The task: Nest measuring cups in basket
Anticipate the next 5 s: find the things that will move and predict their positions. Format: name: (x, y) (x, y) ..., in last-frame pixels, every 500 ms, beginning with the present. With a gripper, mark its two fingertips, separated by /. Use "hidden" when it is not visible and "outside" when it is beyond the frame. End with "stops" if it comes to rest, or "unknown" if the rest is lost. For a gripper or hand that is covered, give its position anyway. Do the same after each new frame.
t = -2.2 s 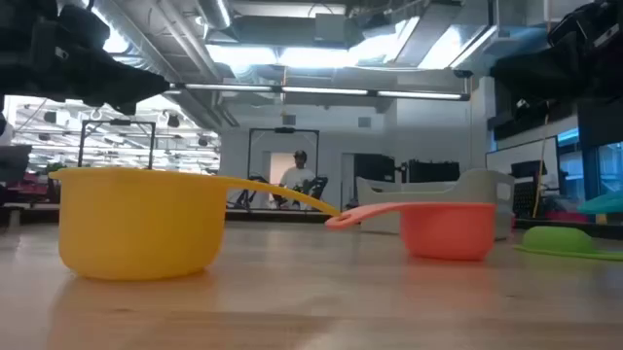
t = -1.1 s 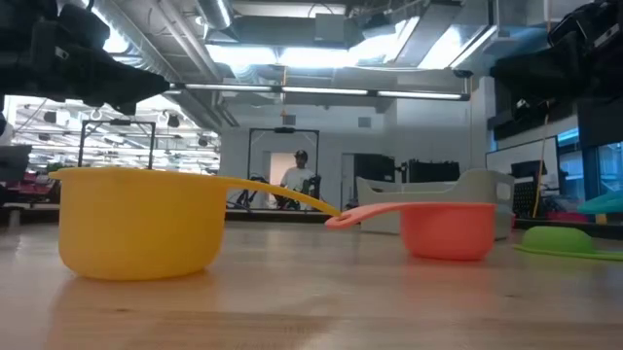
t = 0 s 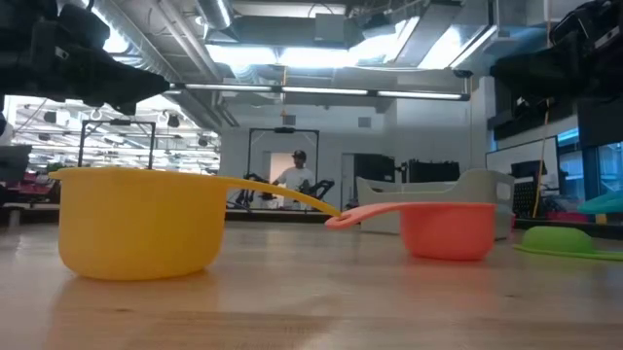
robot's right gripper: (495, 66)/(489, 72) (495, 65)/(490, 72) (495, 66)/(489, 72) (495, 68)/(490, 74) (502, 64)/(484, 86) (514, 46)/(493, 71) outside/(502, 36) outside/(556, 44) outside outside outside

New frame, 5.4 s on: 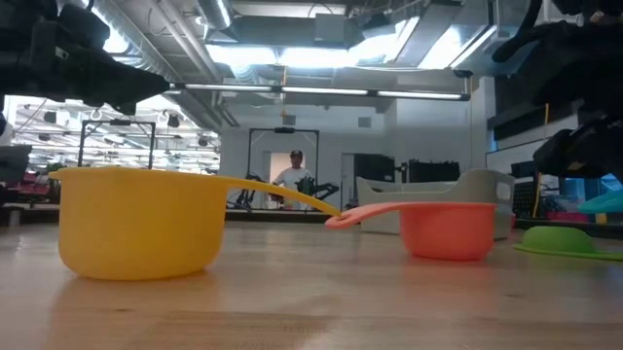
teal measuring cup: (611, 203) (611, 203) (609, 200) (608, 157) (562, 42) (518, 65) (479, 127) (447, 181) (450, 197) hidden hidden
robot's right gripper: outside outside outside outside (558, 25)/(555, 28) (447, 33)/(446, 35) (447, 121)/(446, 122) (448, 178)/(448, 179) (456, 199)/(456, 199) stops

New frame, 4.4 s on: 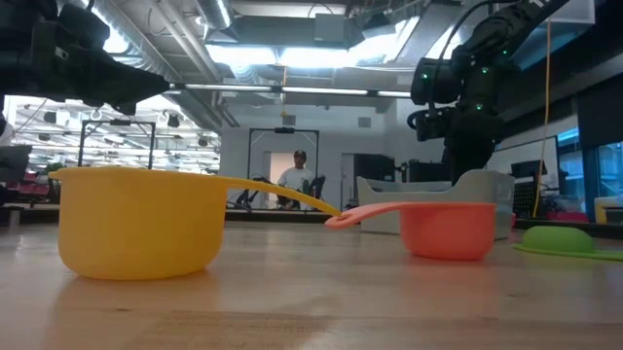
robot's left gripper: (168, 85)/(164, 81) (168, 85)/(164, 81) (168, 85)/(164, 81) (169, 72)/(165, 68) (167, 34)/(162, 27) (191, 4)/outside outside (289, 11)/outside (258, 71)/(247, 46) (222, 129)/(205, 109) (205, 190)/(186, 179)
robot's right gripper: (456, 199)/(456, 200) (456, 199)/(456, 200) (456, 199)/(455, 200) (457, 190)/(456, 192) (447, 124)/(446, 129) (440, 111)/(439, 115) stops

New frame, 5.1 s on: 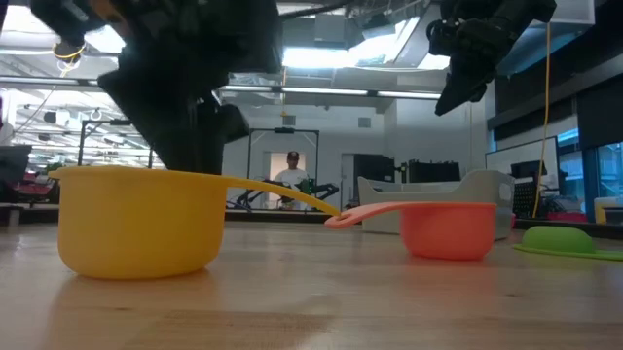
yellow measuring cup: (150, 220) (150, 220) (198, 179) (278, 132) (307, 124) (314, 112) (321, 100) (324, 99) (324, 98) stops
robot's left gripper: (204, 201)/(185, 191) (194, 211)/(184, 207) (195, 188)/(195, 188) (283, 135)/(283, 135) (297, 109)/(297, 109) (304, 96)/(304, 96) (307, 95)/(307, 95) (310, 92)/(310, 92) stops
robot's right gripper: (438, 110)/(438, 115) (438, 110)/(438, 115) (438, 110)/(438, 115) (432, 107)/(433, 112) (396, 78)/(399, 86) (353, 59)/(355, 67) (336, 74)/(339, 79) (333, 64)/(336, 70) (343, 54)/(346, 61) (350, 58)/(354, 65) (338, 64)/(341, 72)

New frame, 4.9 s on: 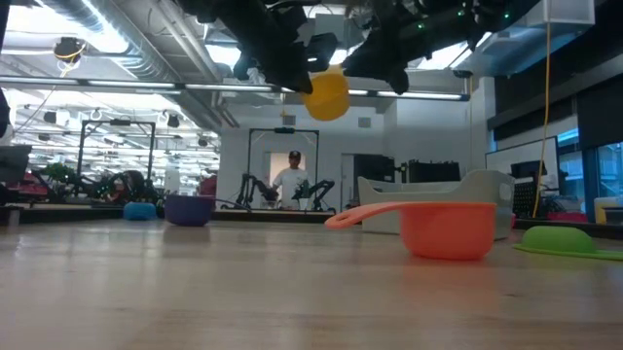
yellow measuring cup: (326, 94) (328, 93) (327, 94) (337, 99) (391, 99) (438, 104) (453, 135) (456, 159) (457, 166) (455, 171) (457, 178)
robot's left gripper: (311, 90)/(311, 90) (313, 88)/(313, 88) (313, 89)/(313, 89) (312, 89)/(319, 88) (326, 92)/(335, 89) stops
robot's right gripper: (340, 65)/(343, 72) (335, 60)/(338, 67) (332, 66)/(332, 67) (333, 67)/(333, 67) (384, 73)/(384, 73) (420, 67)/(419, 68) (425, 107)/(424, 108) (422, 135)/(422, 137) (423, 143)/(423, 145) (425, 152)/(425, 157) (424, 158)/(425, 164)

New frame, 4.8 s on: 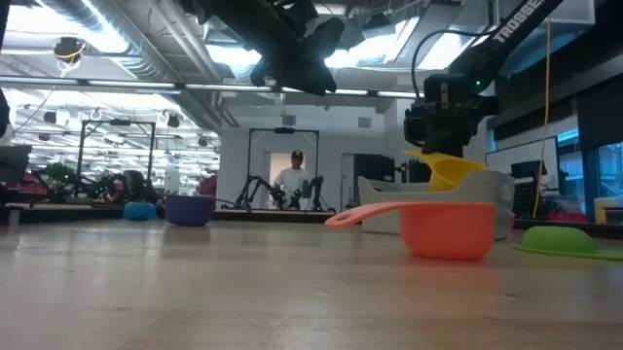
robot's right gripper: (425, 152)/(426, 158) (427, 173)/(429, 178) (430, 164)/(431, 170) (431, 156)/(432, 161) (432, 166)/(433, 171) (430, 166)/(430, 171) (430, 162)/(431, 177) (431, 140)/(431, 156) (443, 92)/(436, 113) (467, 63)/(453, 89) (449, 89)/(434, 109)

